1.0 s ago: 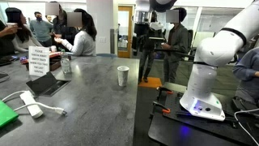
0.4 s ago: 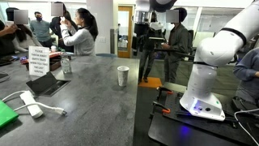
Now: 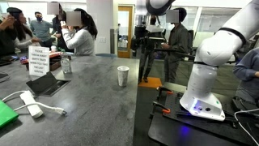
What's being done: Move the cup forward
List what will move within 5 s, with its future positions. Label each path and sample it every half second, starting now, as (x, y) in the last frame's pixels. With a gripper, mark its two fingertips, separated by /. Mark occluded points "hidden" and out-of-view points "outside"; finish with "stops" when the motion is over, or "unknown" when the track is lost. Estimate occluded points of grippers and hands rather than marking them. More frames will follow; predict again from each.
white patterned paper cup: (123, 76) (123, 76) (123, 76) (123, 76) (123, 76) (123, 76) (122, 76) (118, 75) (111, 74) (106, 74) (102, 73)
gripper: (142, 53)/(134, 56) (140, 62)/(130, 63) (136, 67)/(125, 66) (135, 70)/(125, 70) (136, 70)/(125, 69) (133, 73)/(124, 72) (128, 74)/(126, 74) (125, 73)/(123, 73) (116, 71)/(115, 71) (110, 71)/(108, 71) (107, 71)/(106, 71)

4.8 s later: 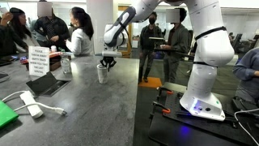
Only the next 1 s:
gripper: (108, 71)/(107, 71) (108, 70)/(104, 70) (111, 62)/(101, 62)

